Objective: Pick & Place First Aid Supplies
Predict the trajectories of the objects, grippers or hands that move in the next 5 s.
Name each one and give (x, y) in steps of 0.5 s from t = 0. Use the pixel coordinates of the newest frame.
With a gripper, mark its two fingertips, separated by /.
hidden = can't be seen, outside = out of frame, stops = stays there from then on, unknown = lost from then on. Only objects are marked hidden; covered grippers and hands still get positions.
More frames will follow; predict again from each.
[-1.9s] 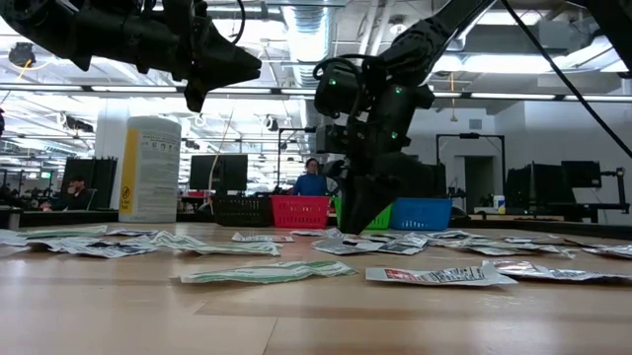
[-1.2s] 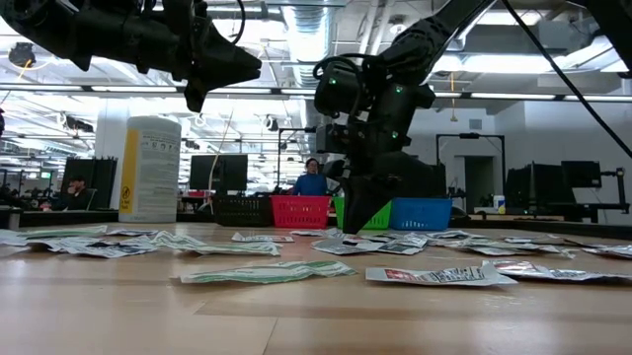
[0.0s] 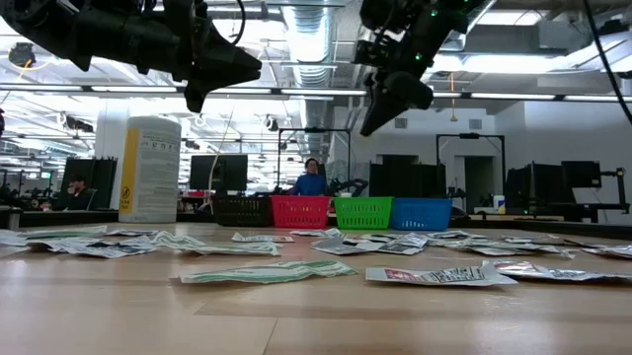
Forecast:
small white packet: (364, 138) (401, 173) hidden hidden hidden hidden hidden hidden hidden hidden hidden
robot's right gripper: (364, 135)/(364, 135) (401, 175)/(401, 175) (406, 199)/(406, 199) (405, 200)/(404, 200) (408, 187)/(407, 185) (413, 119)/(409, 121) (500, 146)/(487, 151) (555, 180)/(533, 183) (564, 214)/(537, 213) (585, 246)/(556, 242) (579, 253)/(550, 248)

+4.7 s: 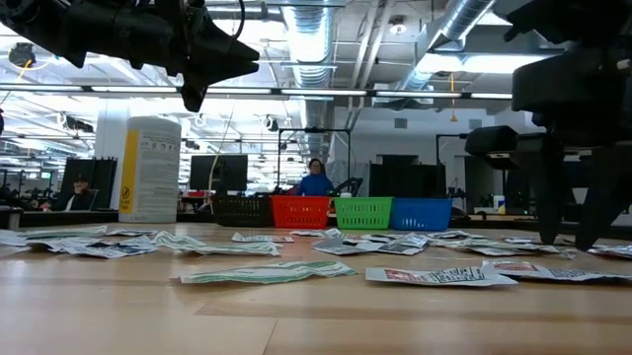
green and white wrapped bandage: (520, 248) (520, 247) (519, 247) (506, 247) (479, 232) (461, 204) (437, 183) (414, 163) (410, 164) hidden hidden
robot's left gripper: (258, 67)/(258, 58) (258, 67)/(258, 58) (258, 67)/(258, 58) (258, 67)/(258, 58) (258, 67)/(258, 58) (258, 67)/(258, 58) (258, 68)/(259, 60) (256, 82)/(258, 75) (256, 96)/(259, 90) (256, 102)/(258, 98) (255, 105)/(257, 101)
robot's right gripper: (579, 247)/(549, 243) (581, 260)/(552, 254) (595, 284)/(583, 282) (567, 261)/(567, 261) (524, 233)/(524, 233) (473, 175)/(473, 175) (428, 149)/(428, 149) (415, 152)/(415, 152) (417, 160)/(417, 160) (425, 204)/(425, 204) (422, 208)/(422, 208)

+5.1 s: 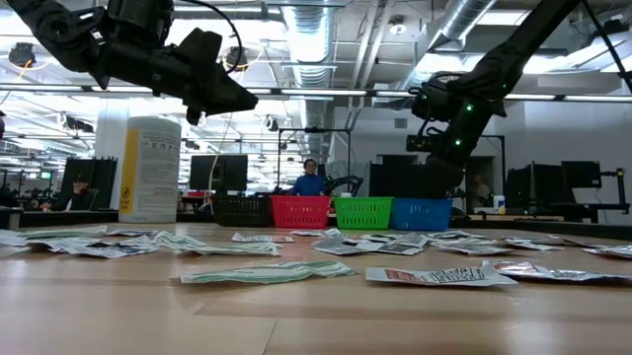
robot's left gripper: (255, 106)/(257, 102) (254, 106)/(256, 103) (255, 105)/(257, 101) (255, 105)/(258, 100) (247, 99)/(245, 91) (228, 80)/(222, 70) (236, 86)/(231, 76) (234, 84)/(229, 74) stops
robot's right gripper: (422, 208)/(422, 208) (419, 205)/(420, 203) (400, 151)/(402, 150) (392, 137)/(391, 136) (406, 144)/(401, 143) (423, 126)/(421, 132) (456, 207)/(457, 208) (450, 226)/(451, 226) (447, 251)/(449, 248) (451, 259)/(452, 258) (455, 261)/(455, 261)

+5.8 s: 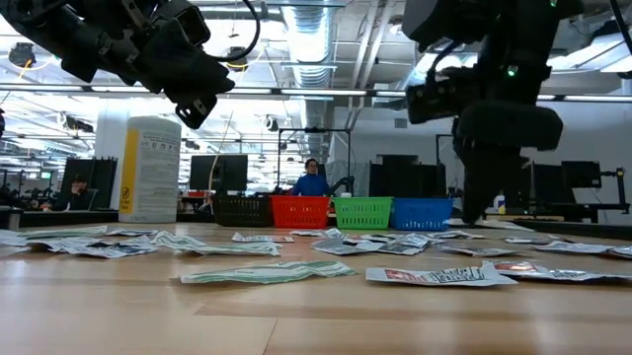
white wrapped bandage: (489, 225) (444, 199) (412, 182) (397, 174) (412, 182) (414, 189) hidden hidden hidden hidden hidden
robot's left gripper: (231, 85)/(225, 75) (231, 85)/(225, 75) (240, 95)/(237, 87) (248, 111)/(248, 104) (249, 119)/(250, 113) (249, 120)/(250, 115) (249, 120)/(250, 115) (249, 120)/(250, 115) (249, 118)/(249, 112) (246, 110)/(245, 102) (241, 100)/(238, 91)
robot's right gripper: (468, 220)/(468, 220) (429, 190)/(429, 190) (382, 170)/(382, 170) (386, 173)/(386, 173) (402, 181)/(402, 181) (406, 185)/(406, 185) (408, 187)/(408, 186) (408, 187)/(407, 186) (399, 184)/(397, 184) (384, 179)/(383, 180) (385, 128)/(386, 130)

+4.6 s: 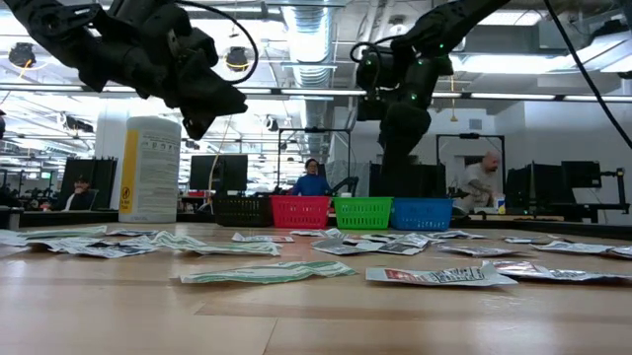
robot's left gripper: (245, 108)/(243, 100) (240, 99)/(237, 91) (240, 99)/(237, 89) (211, 109)/(203, 102) (181, 124)/(163, 118) (180, 142)/(137, 147) (188, 175)/(144, 185) (184, 211)/(136, 224) (186, 231)/(137, 244) (185, 232)/(139, 245) (174, 236)/(155, 241)
robot's right gripper: (383, 178)/(382, 179) (387, 106)/(387, 109) (439, 89)/(439, 96) (446, 118)/(447, 124) (448, 146)/(448, 152) (453, 149)/(453, 156) (454, 150)/(454, 157) (455, 151)/(454, 157) (460, 158)/(460, 163) stops

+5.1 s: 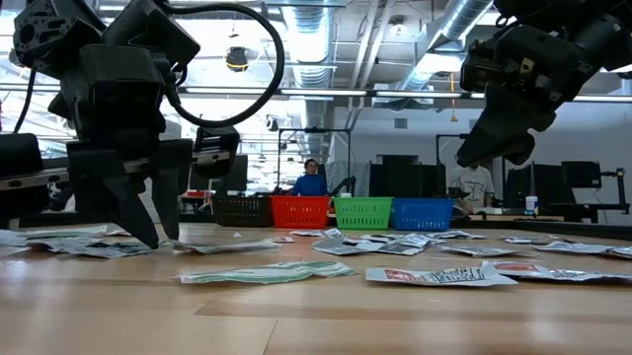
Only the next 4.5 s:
green and white wrapped bandage: (221, 241) (228, 235) (256, 206) (287, 164) (297, 140) (307, 116) (308, 111) stops
robot's left gripper: (171, 237)/(157, 241) (177, 234)/(176, 235) (218, 182)/(217, 183) (267, 142)/(266, 142) (294, 101)/(294, 101) (294, 99)/(294, 99) (294, 99)/(294, 99) (294, 98)/(294, 99) (294, 98)/(294, 99) (292, 103)/(292, 103)
robot's right gripper: (461, 158)/(460, 164) (460, 157)/(460, 163) (448, 139)/(448, 146) (414, 101)/(415, 110) (390, 97)/(393, 106) (378, 91)/(382, 107) (324, 90)/(333, 120) (295, 95)/(303, 122) (299, 108)/(300, 111) (301, 111)/(301, 111)

